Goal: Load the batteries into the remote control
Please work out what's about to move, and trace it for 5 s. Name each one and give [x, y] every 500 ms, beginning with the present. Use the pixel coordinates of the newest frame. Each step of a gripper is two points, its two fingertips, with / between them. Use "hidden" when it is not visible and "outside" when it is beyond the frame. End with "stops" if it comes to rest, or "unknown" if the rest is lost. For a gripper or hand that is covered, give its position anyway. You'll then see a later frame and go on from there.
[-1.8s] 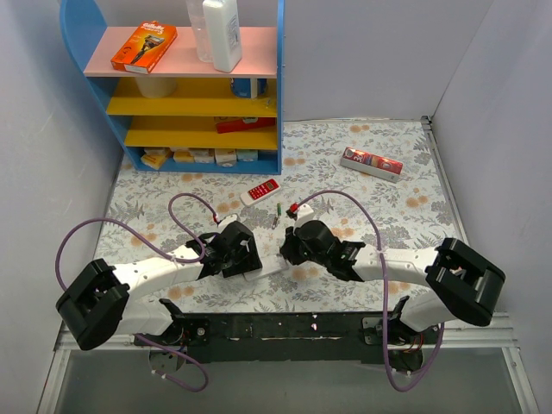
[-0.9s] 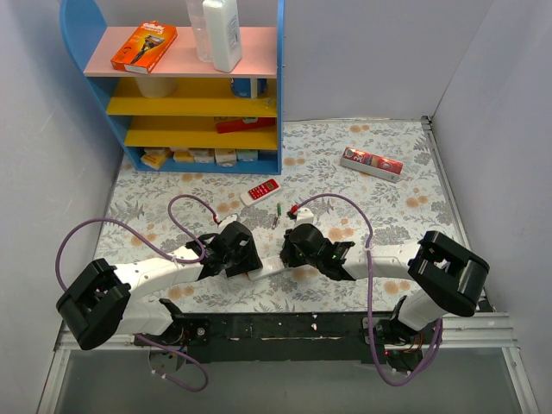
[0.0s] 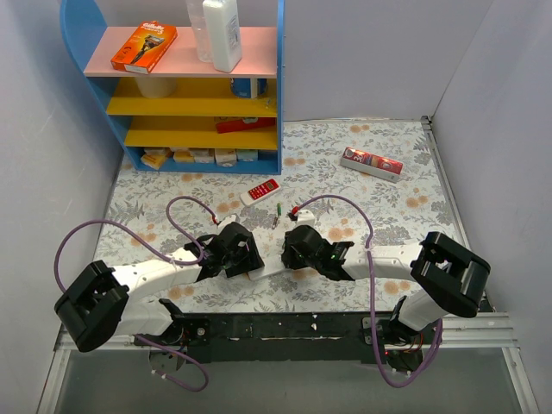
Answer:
robot's right gripper: [283, 256]/[287, 255] [282, 257]/[286, 256] [281, 258]/[286, 257] [278, 251]/[284, 248] [279, 243]/[282, 238] [282, 240]/[286, 225] [285, 255]/[284, 246] [284, 257]/[283, 251] [282, 255]/[281, 250] [283, 256]/[283, 253] [282, 258]/[282, 257]

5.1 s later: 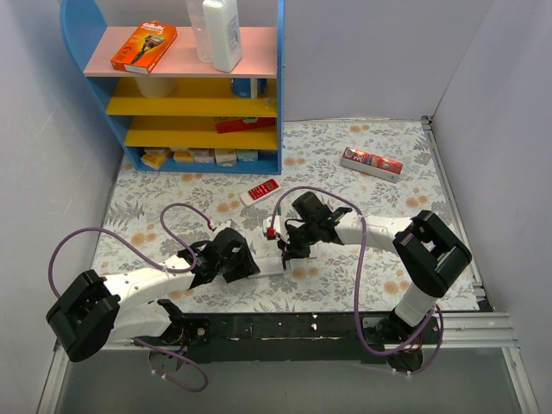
robot's left gripper: [248, 274]/[258, 270] [248, 275]/[259, 270] [246, 274]/[261, 267] [222, 270]/[247, 258] [195, 238]/[223, 225] [183, 237]/[212, 223] stops
robot's right gripper: [282, 259]/[282, 257] [281, 263]/[281, 262] [271, 244]/[273, 237] [270, 220]/[281, 214] [269, 226]/[281, 222] [270, 224]/[278, 222] [276, 226]/[277, 226] [284, 237]/[285, 236] [298, 266]/[299, 266] [294, 270]/[295, 270] [291, 268]/[292, 267]

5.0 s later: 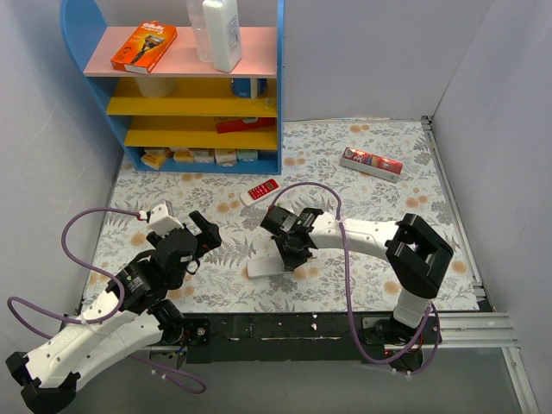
robot's left gripper: [187, 238]/[216, 225] [187, 238]/[216, 225] [190, 240]/[219, 227] [216, 259]/[246, 250] [226, 267]/[255, 259] [231, 267]/[259, 260] [234, 270]/[260, 263] [239, 269]/[262, 263] [239, 268]/[263, 263] [245, 261]/[269, 258] [255, 259]/[275, 258]

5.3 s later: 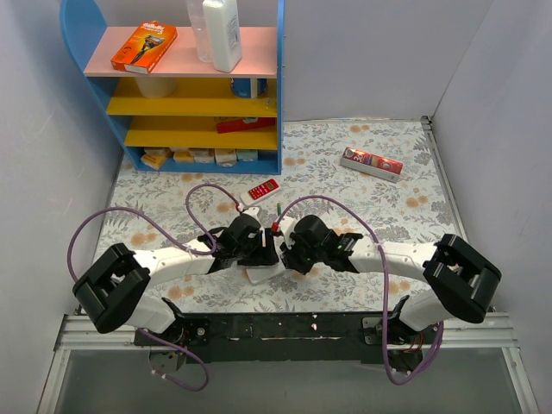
robot's left gripper: [259, 259]/[277, 259] [268, 260]/[279, 261] [271, 261]/[280, 261] [255, 256]/[277, 255] [239, 267]/[267, 260] [248, 279]/[271, 270] [244, 261]/[265, 251] [231, 249]/[258, 239] [173, 218]/[200, 204] [148, 225]/[173, 207] [150, 225]/[175, 206]
robot's right gripper: [288, 265]/[288, 265] [287, 262]/[287, 262] [286, 259]/[286, 259] [289, 261]/[289, 261] [296, 257]/[303, 253] [287, 266]/[295, 262] [285, 278]/[292, 275] [295, 257]/[310, 246] [280, 278]/[281, 258] [268, 286]/[263, 265] [264, 283]/[261, 265]

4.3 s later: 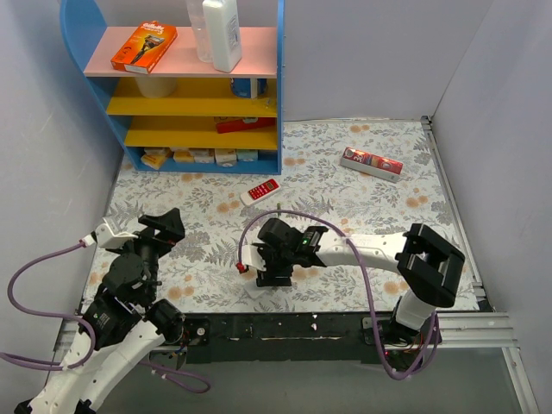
white remote control: [266, 280] [266, 271] [266, 261] stops
robot's right gripper: [272, 284]/[269, 262] [265, 287]/[260, 268] [264, 272]/[264, 254] [262, 269]/[264, 250] [259, 269]/[263, 253] [257, 273]/[263, 252] [272, 248]/[280, 220] [317, 250]/[323, 225] [318, 260]/[322, 237] [314, 260]/[318, 239] [311, 259]/[314, 240]

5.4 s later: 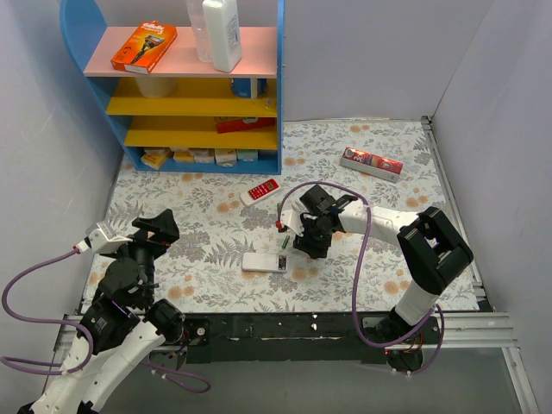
robot's right gripper: [312, 257]/[314, 243] [311, 262]/[313, 248] [298, 269]/[300, 254] [287, 269]/[289, 254] stops

